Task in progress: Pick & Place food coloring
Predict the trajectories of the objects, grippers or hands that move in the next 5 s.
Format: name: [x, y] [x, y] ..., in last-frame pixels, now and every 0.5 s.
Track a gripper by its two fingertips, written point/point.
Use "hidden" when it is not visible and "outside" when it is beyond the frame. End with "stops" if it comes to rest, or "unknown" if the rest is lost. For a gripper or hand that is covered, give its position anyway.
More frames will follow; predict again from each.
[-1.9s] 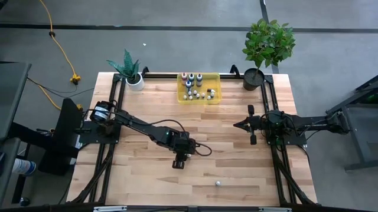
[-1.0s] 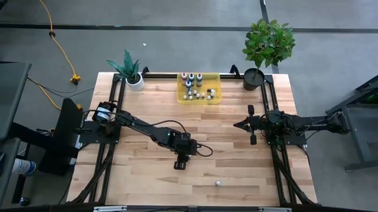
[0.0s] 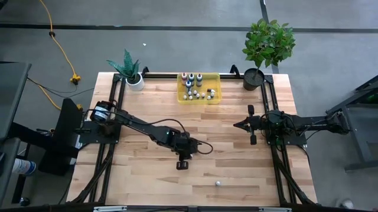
robot's left gripper: [191, 156]/[191, 157] [195, 138]/[196, 139] [195, 103]/[196, 104] [204, 83]/[205, 84] [212, 81]/[213, 82] [208, 87]/[210, 88] [207, 91]/[208, 92] [206, 92]/[208, 93] [205, 90]/[208, 92] [207, 86]/[210, 88] [214, 79]/[217, 83]

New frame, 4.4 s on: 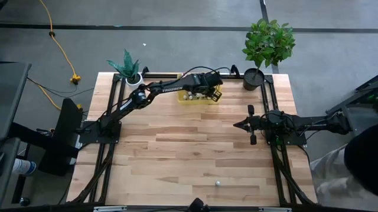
robot's left gripper: [207, 88]/[210, 90] [213, 77]/[216, 80] [203, 88]/[205, 93] [199, 111]/[198, 116] [215, 143]/[210, 153] [215, 168]/[210, 177] [221, 179]/[216, 188] [221, 178]/[216, 187] [222, 178]/[218, 187] [220, 181]/[218, 186] [220, 181]/[219, 186]

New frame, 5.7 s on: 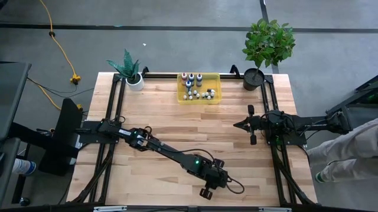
robot's left gripper: [220, 182]/[219, 185] [221, 179]/[220, 181] [212, 155]/[213, 157] [204, 110]/[205, 112] [204, 88]/[205, 89] [207, 84]/[208, 85] [203, 84]/[205, 84] [203, 86]/[205, 86] [204, 86]/[205, 87] [204, 87]/[208, 89] [206, 86]/[210, 87]

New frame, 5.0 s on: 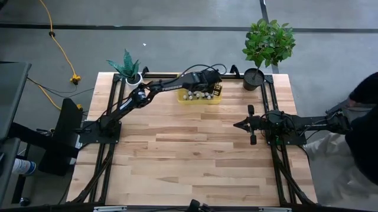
robot's left gripper: [206, 86]/[210, 87] [219, 88]/[222, 93] [212, 121]/[212, 121] [189, 134]/[189, 134] [163, 119]/[163, 119] [154, 116]/[154, 116] [153, 121]/[153, 121] stops

